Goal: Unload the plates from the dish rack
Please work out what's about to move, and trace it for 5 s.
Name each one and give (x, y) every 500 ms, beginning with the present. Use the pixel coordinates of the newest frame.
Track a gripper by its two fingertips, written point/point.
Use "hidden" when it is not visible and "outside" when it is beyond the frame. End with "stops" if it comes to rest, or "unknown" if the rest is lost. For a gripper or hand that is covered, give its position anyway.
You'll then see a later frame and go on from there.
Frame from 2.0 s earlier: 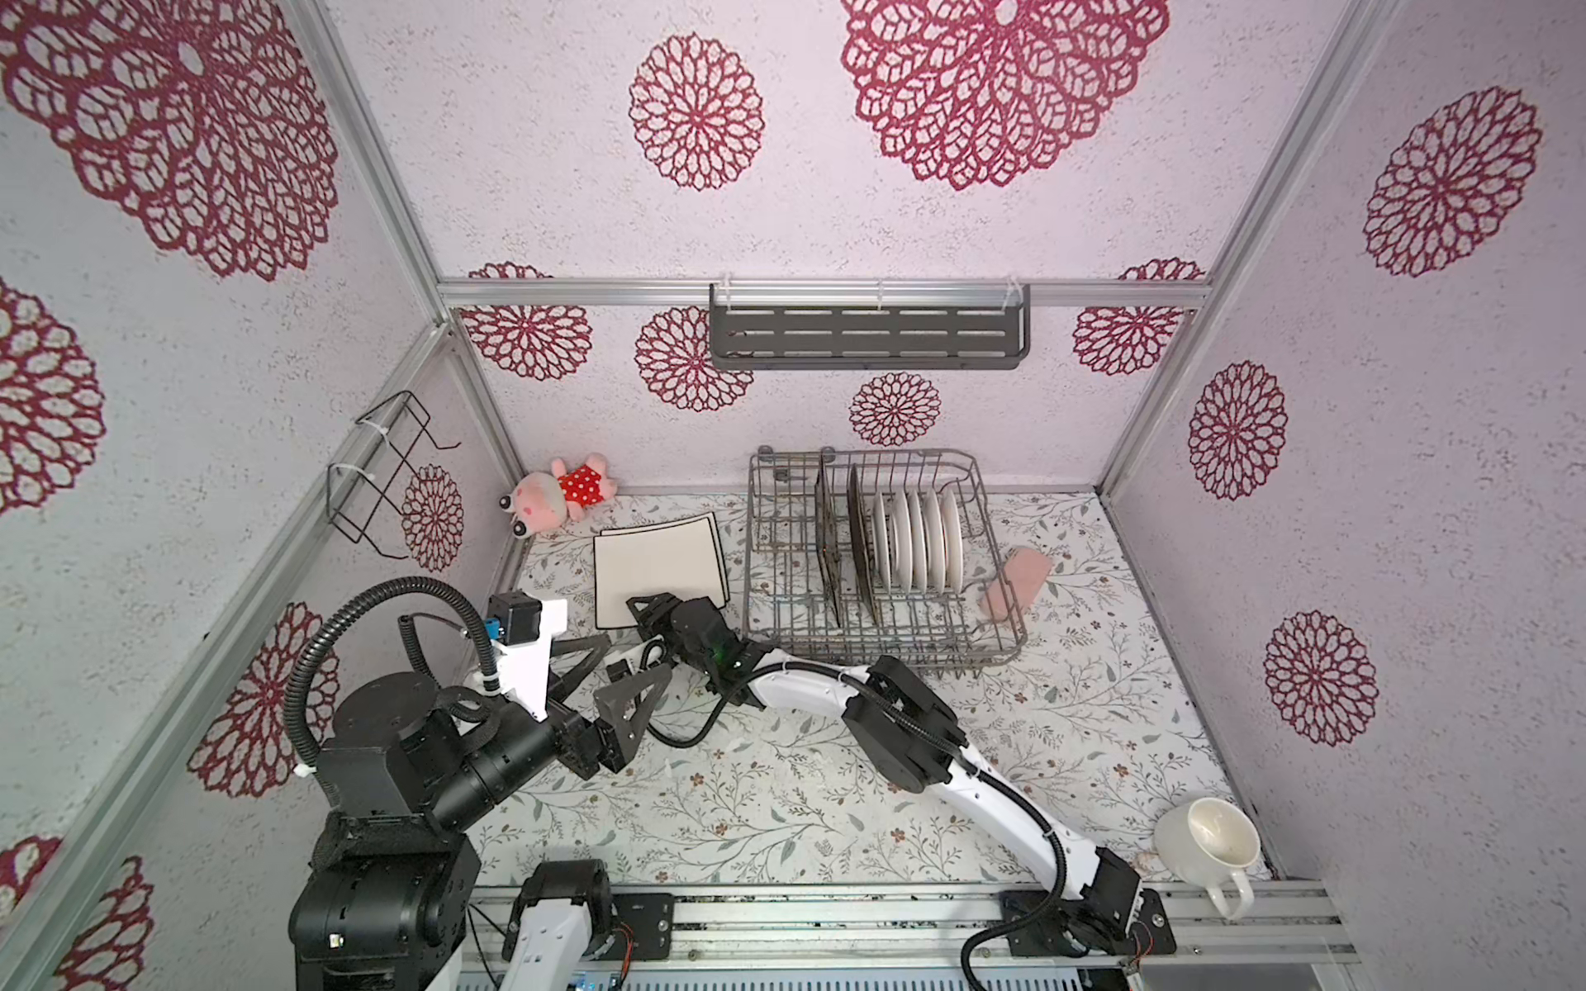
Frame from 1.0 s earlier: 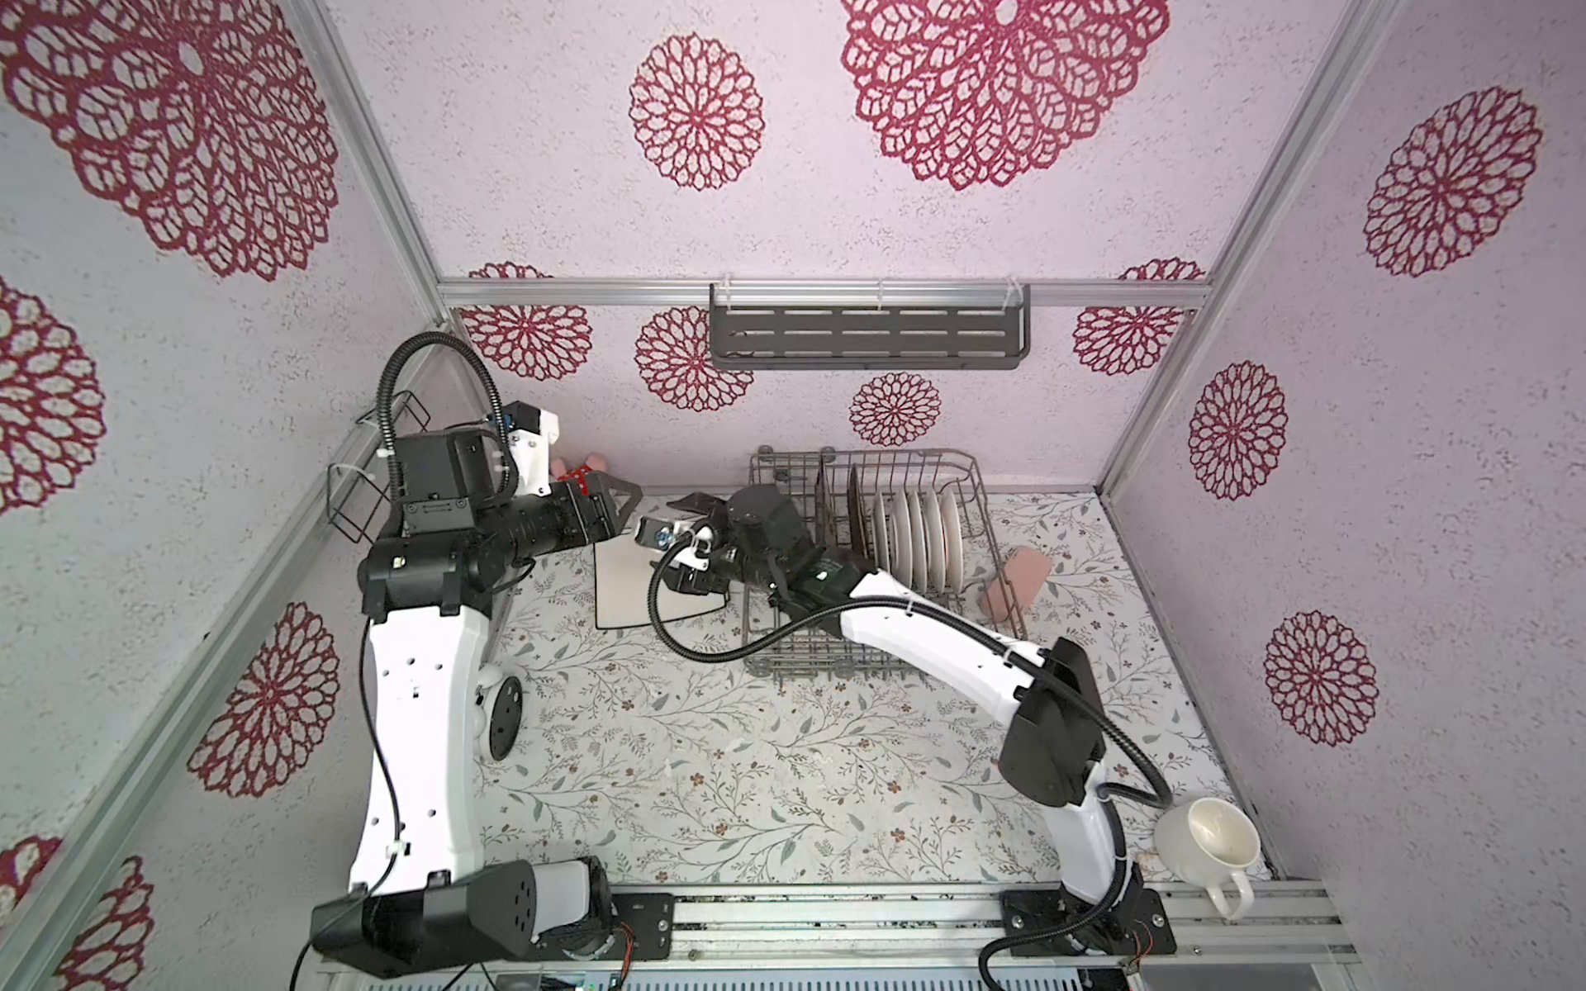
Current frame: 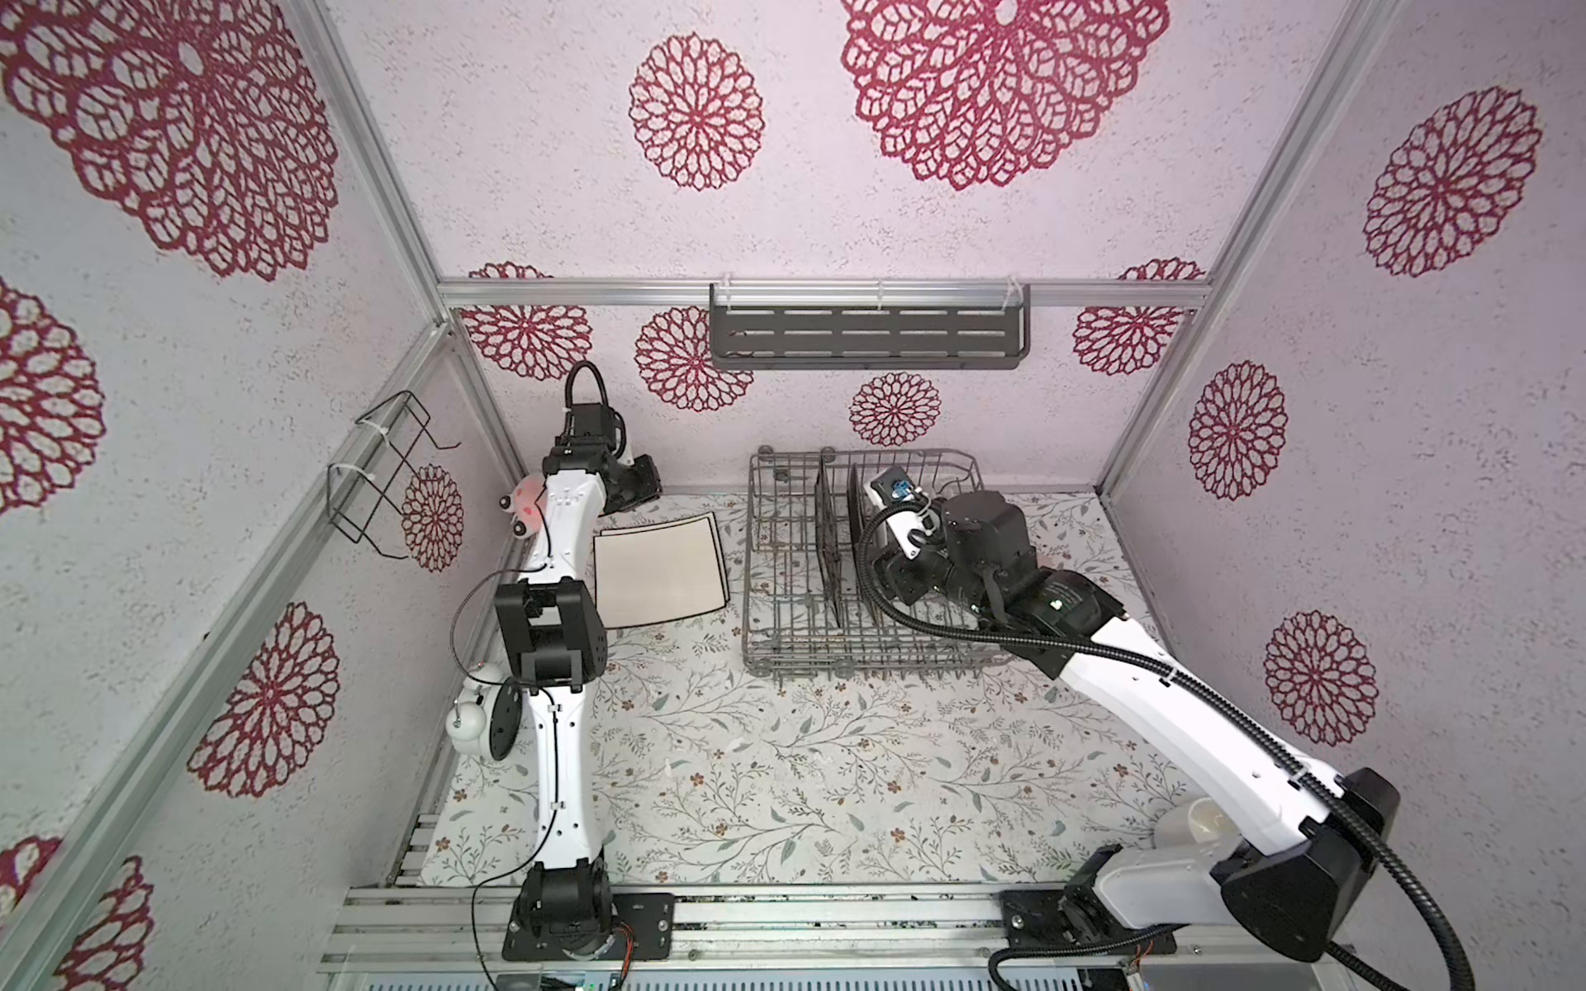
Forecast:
robot's left gripper: (646, 491)/(658, 486) (636, 491)/(648, 487) (616, 511)/(627, 507) (604, 520)/(614, 516) (593, 522)/(623, 511) (578, 538)/(608, 528) (585, 554)/(610, 544) (577, 565)/(599, 554) (586, 572)/(608, 562) (593, 563)/(613, 553) (595, 551)/(611, 543)
robot's right gripper: (861, 549)/(904, 515) (875, 569)/(919, 539) (872, 572)/(917, 544) (860, 581)/(904, 552) (838, 586)/(880, 557) (820, 584)/(861, 552) (751, 640)/(765, 602) (684, 644)/(690, 604) stops

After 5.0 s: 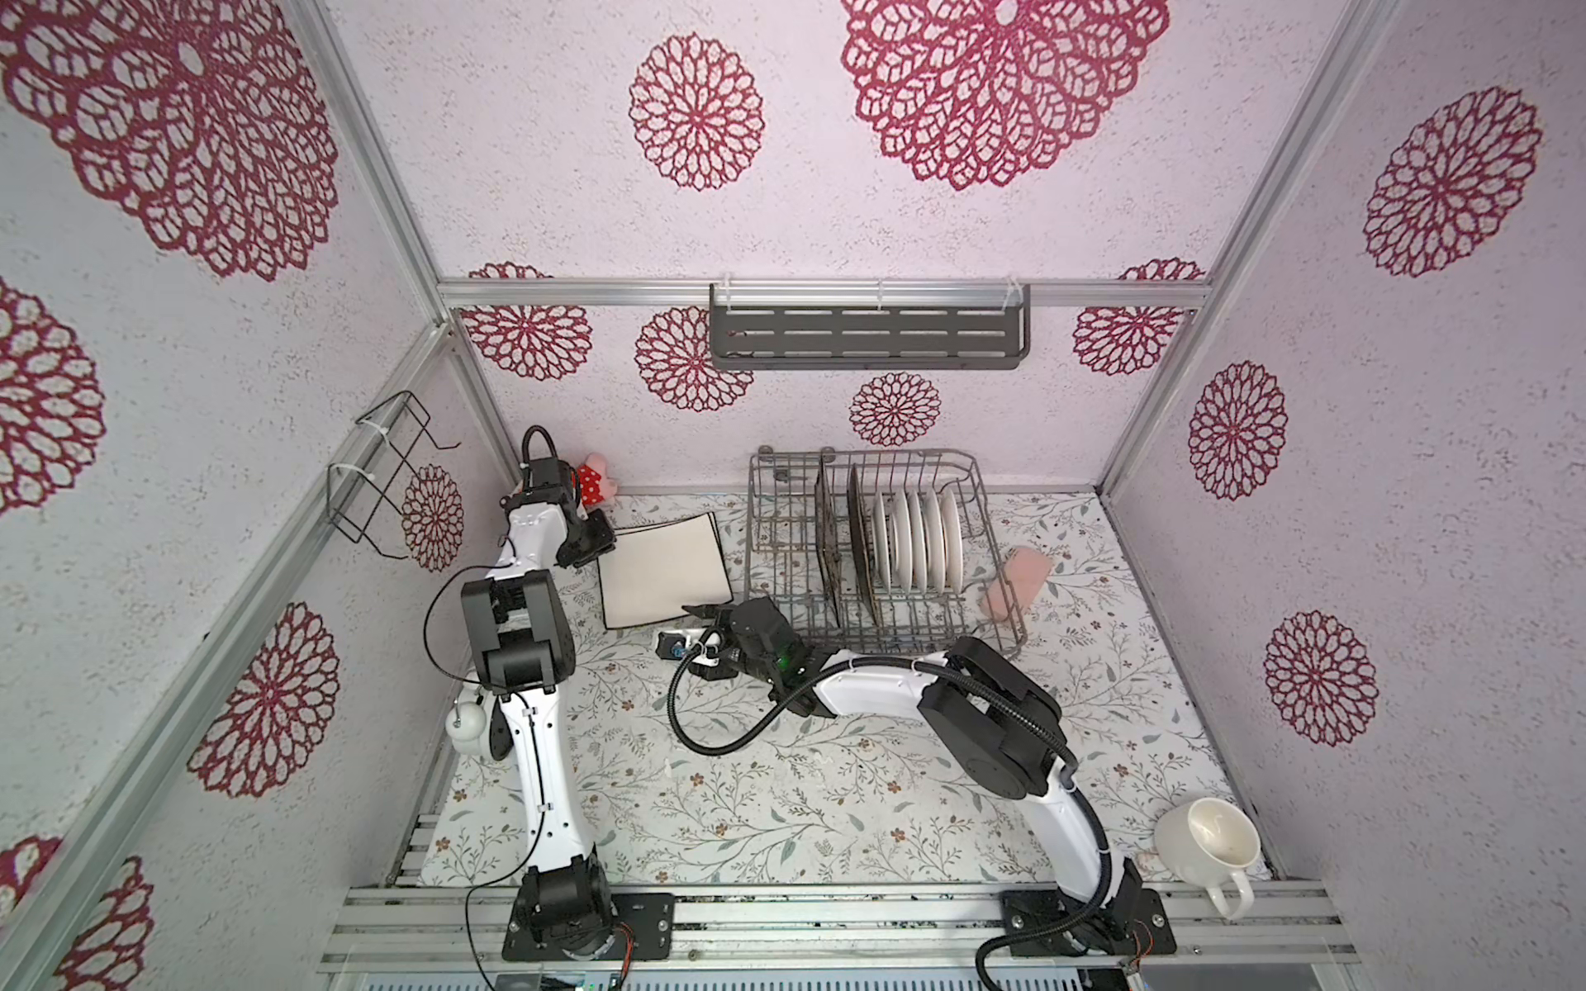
robot's left gripper: (595, 551)/(611, 543) (597, 542)/(611, 534) (594, 540)/(617, 528) (578, 510)/(608, 496) (608, 495)/(648, 486) (660, 504)/(705, 500) (669, 500)/(719, 500) (672, 502)/(723, 502) (675, 504)/(726, 505) stops
robot's right gripper: (679, 642)/(686, 606) (682, 644)/(688, 610) (685, 641)/(693, 602) (719, 614)/(749, 561) (797, 565)/(842, 531) (797, 572)/(836, 548) (800, 578)/(838, 556) (803, 572)/(836, 554) (813, 563)/(834, 552) stops

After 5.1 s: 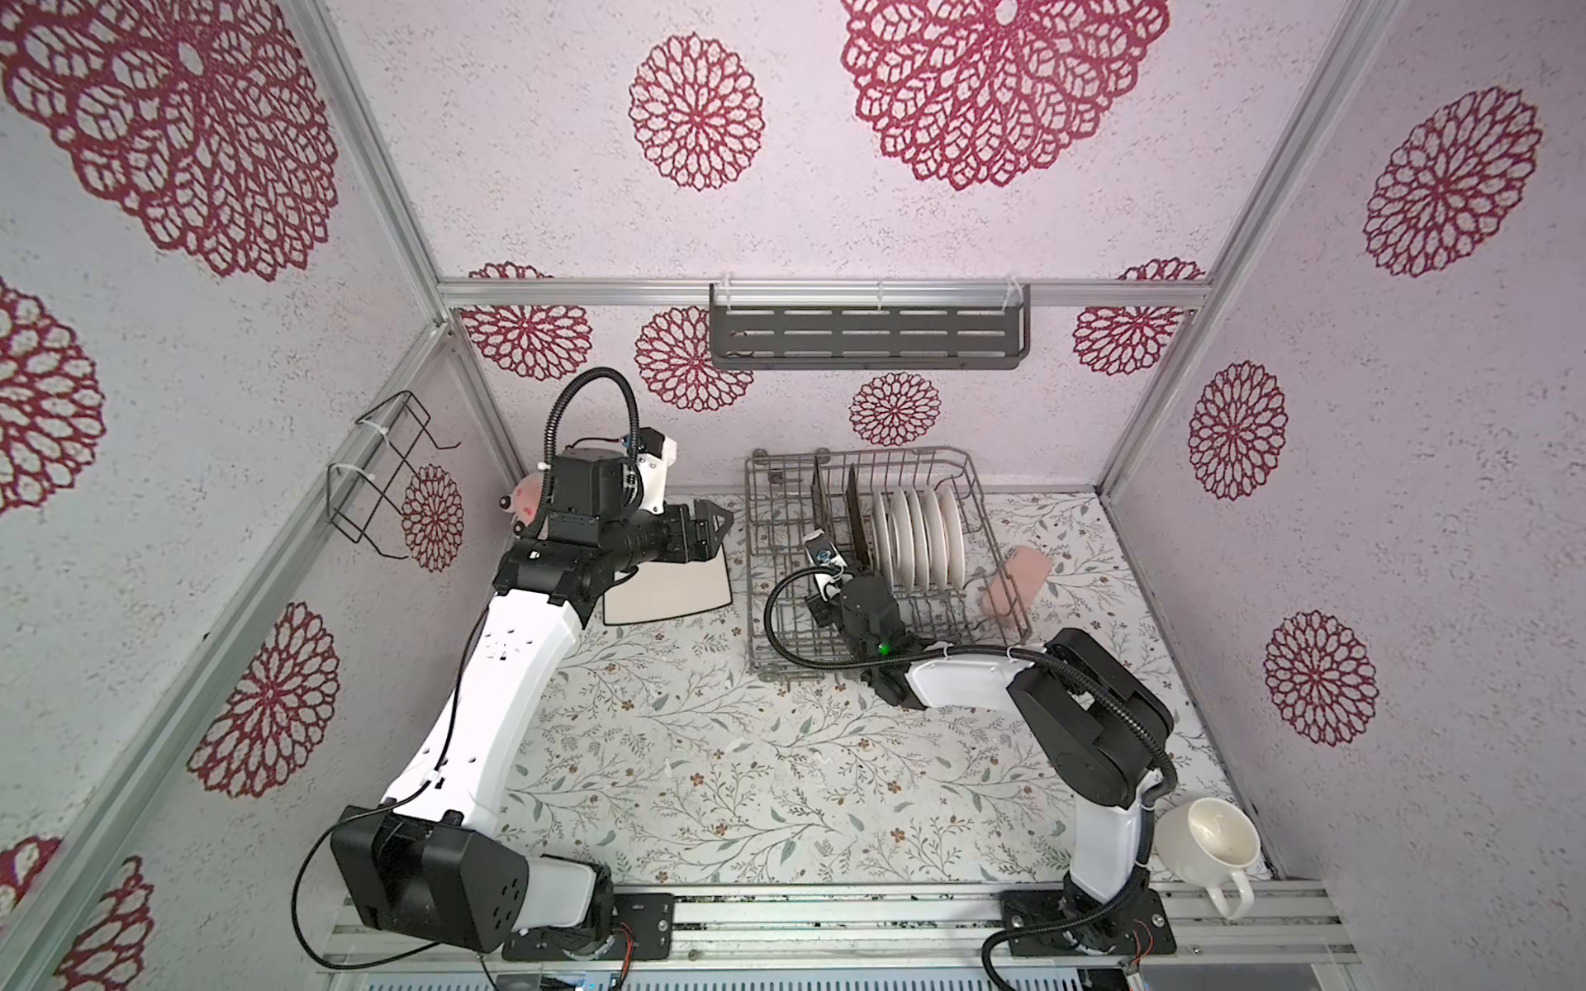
floral square plate: (825, 540) (818, 538) (817, 533) (816, 524) (811, 526) (806, 529) (800, 533) (772, 543) (746, 535) (735, 542) (730, 538)
robot's left gripper: (678, 516)/(730, 517) (678, 518)/(730, 519) (680, 517)/(731, 518) (680, 517)/(732, 518) (669, 497)/(722, 495) (664, 498)/(717, 494) (660, 513)/(709, 502) (663, 528)/(700, 508) (660, 549)/(696, 529) (655, 581)/(691, 561) (650, 591)/(685, 570)
robot's right gripper: (819, 557)/(826, 554) (815, 559)/(821, 555) (814, 557)/(820, 554) (815, 544)/(821, 541) (811, 537)/(817, 534) (802, 542)/(807, 538) (785, 545)/(790, 541) (747, 569)/(750, 563) (716, 574)/(718, 568) (704, 591)/(705, 585) (697, 581)/(697, 575)

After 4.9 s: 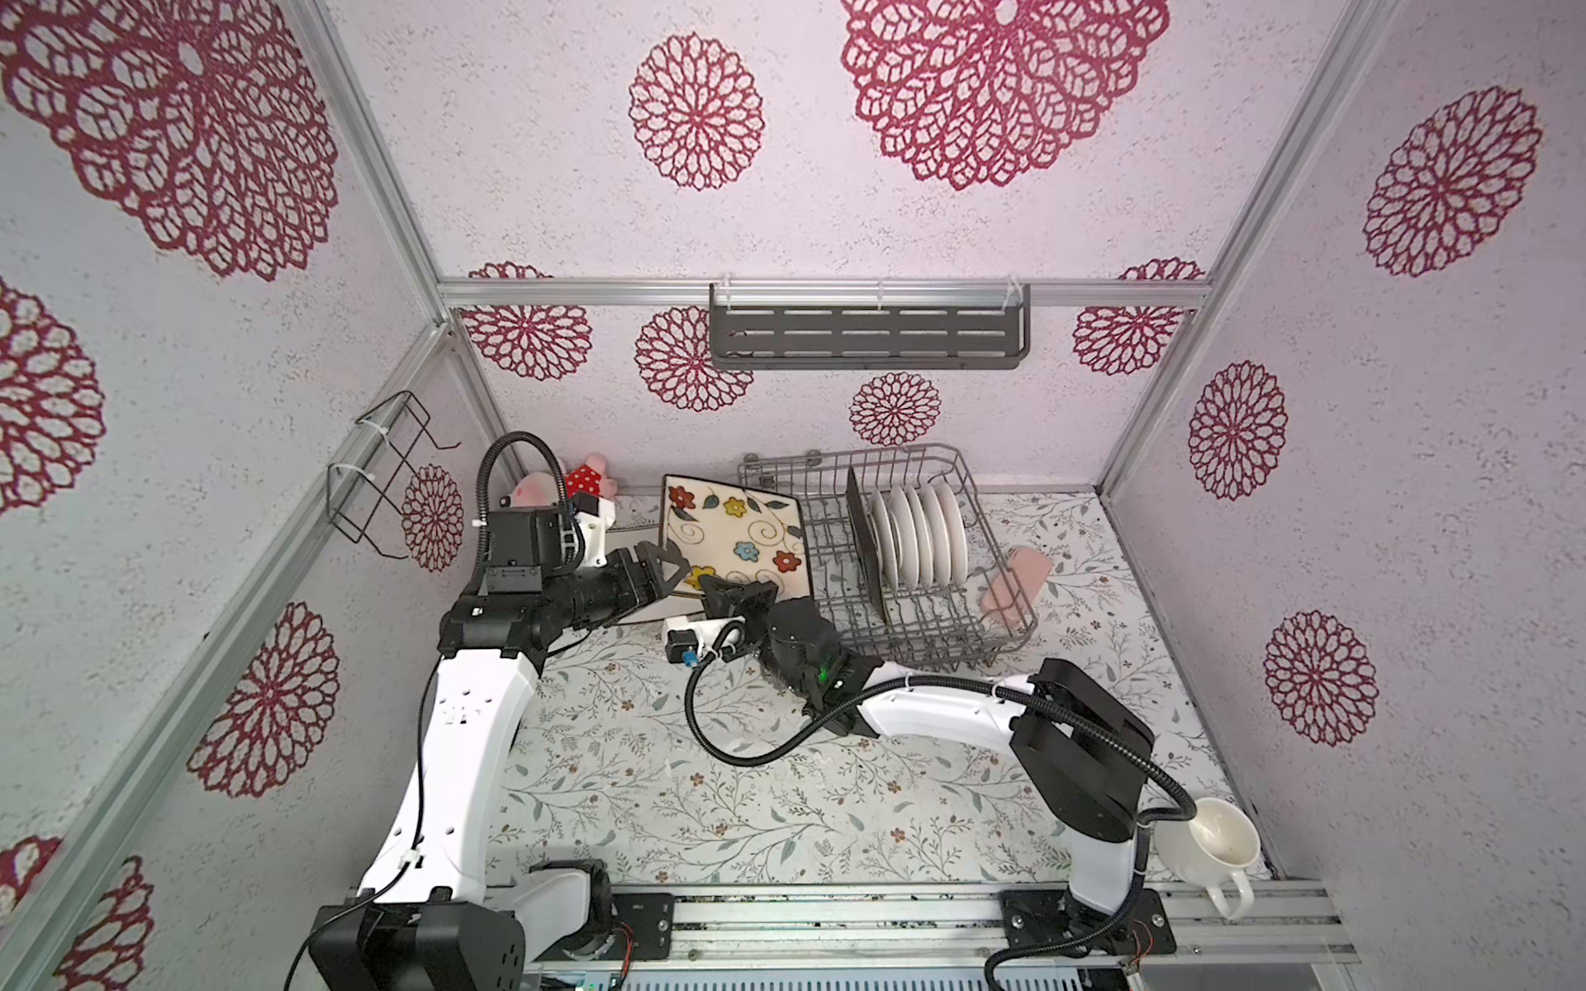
floral square plate: (731, 538) (725, 538) (720, 538) (716, 541) (712, 544) (713, 539) (707, 536) (706, 537) (702, 545) (679, 555) (672, 555)
robot's left gripper: (649, 586)/(685, 566) (658, 588)/(675, 577) (659, 588)/(667, 582) (648, 583)/(671, 566) (656, 580)/(671, 567) (660, 579)/(664, 574) (653, 576)/(657, 572) (651, 574)/(655, 570) (647, 584)/(651, 580) (628, 588)/(632, 583) (618, 587)/(622, 582)
robot's right gripper: (700, 583)/(701, 577) (688, 586)/(689, 581) (685, 585)/(686, 579) (683, 587)/(684, 582) (681, 590)/(682, 585) (680, 589)/(681, 584) (674, 586)/(675, 581) (672, 587)/(676, 566) (680, 605)/(692, 565) (722, 589)/(751, 537) (754, 582)/(792, 530)

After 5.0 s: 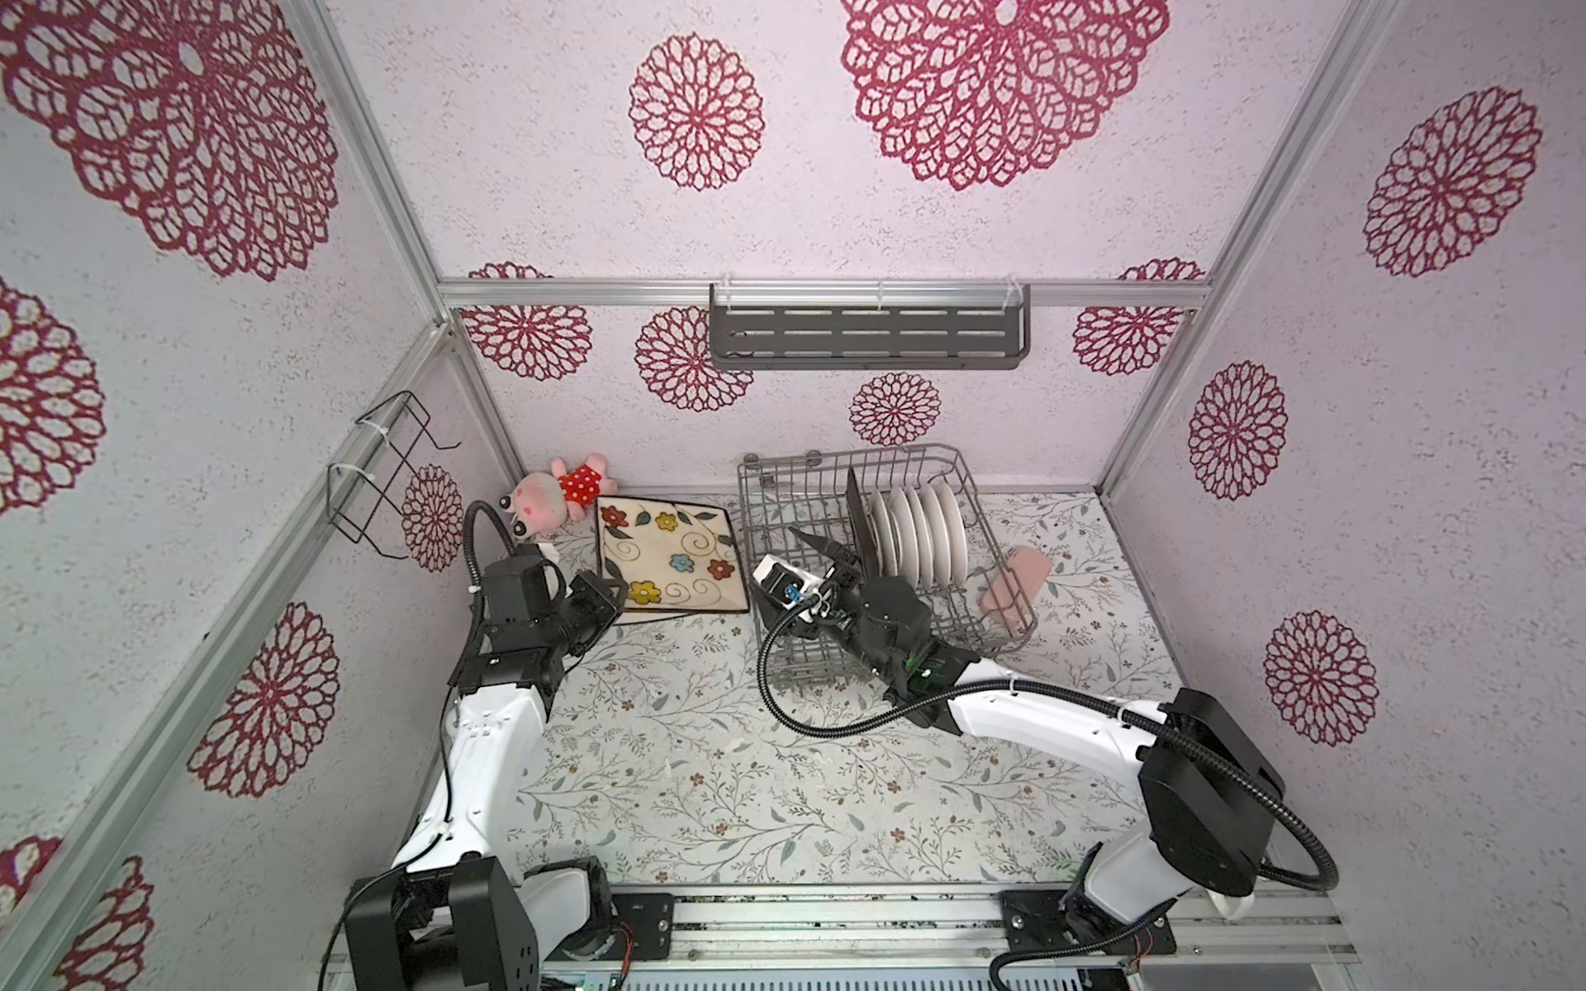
robot's right gripper: (754, 583)/(792, 530) (776, 555)/(819, 507) (780, 552)/(822, 506) (790, 550)/(830, 508) (785, 551)/(824, 510) (782, 551)/(819, 511) (781, 546)/(819, 506) (784, 546)/(821, 506) (798, 553)/(835, 515) stops

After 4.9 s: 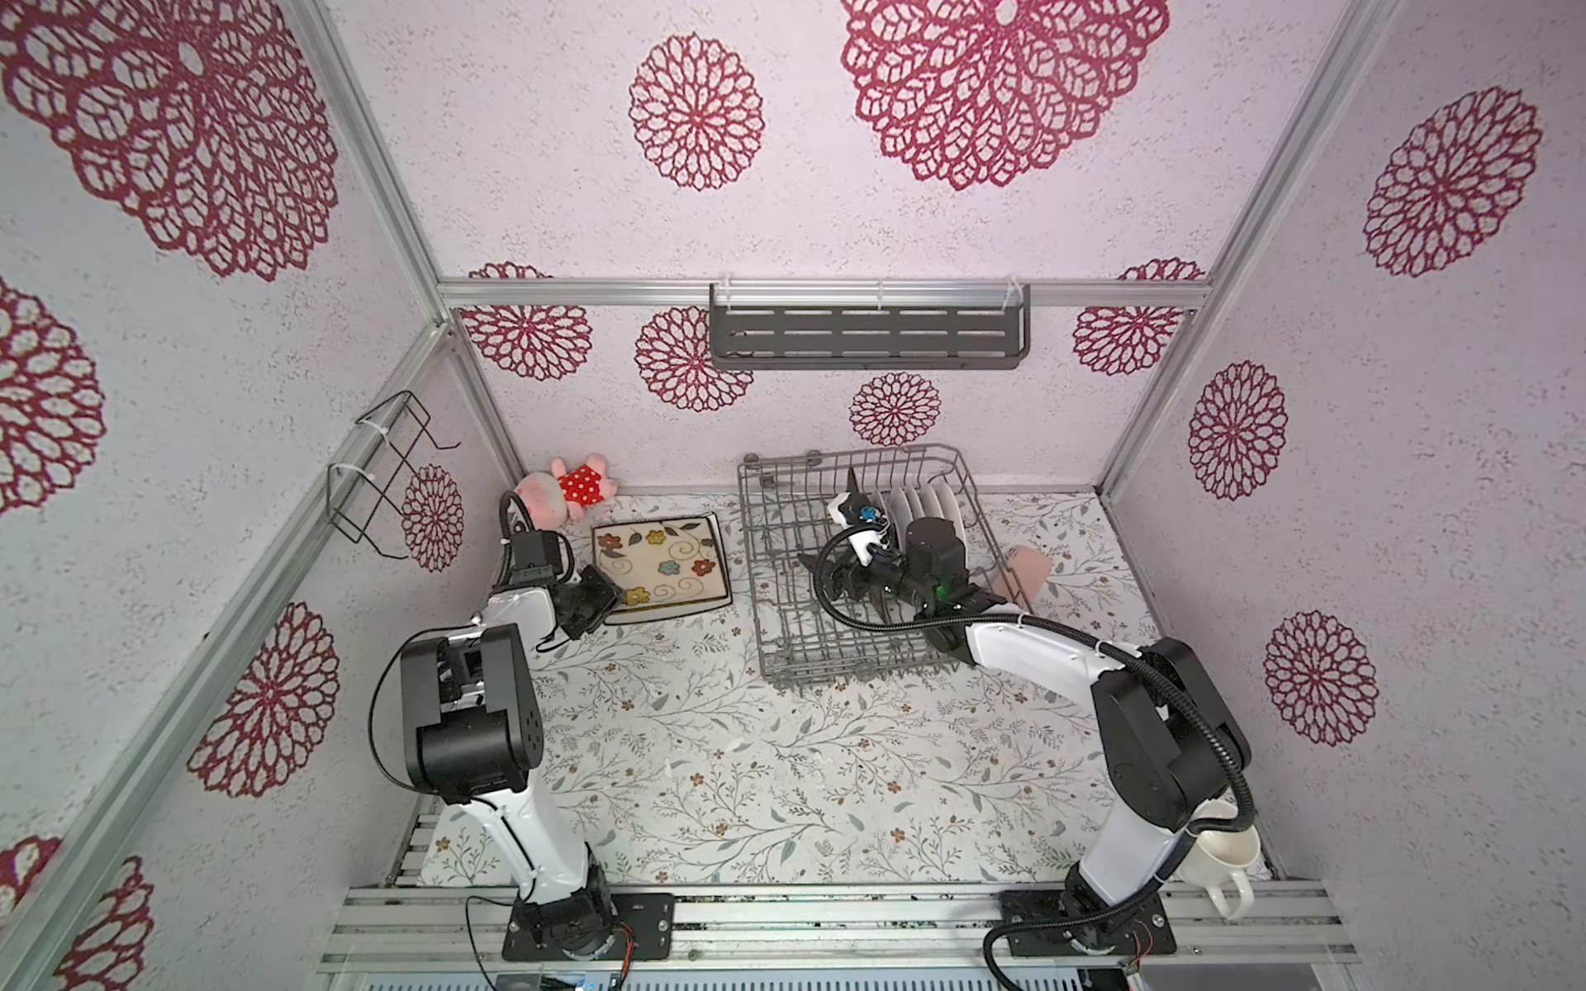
robot's left gripper: (610, 605)/(623, 590) (611, 611)/(625, 596) (613, 611)/(628, 597) (612, 614)/(628, 601) (611, 615)/(629, 601) (630, 580)/(653, 573) (683, 581)/(692, 579) (688, 610)/(691, 610) (680, 618)/(682, 618) (664, 621)/(667, 620) (650, 626)/(653, 626)

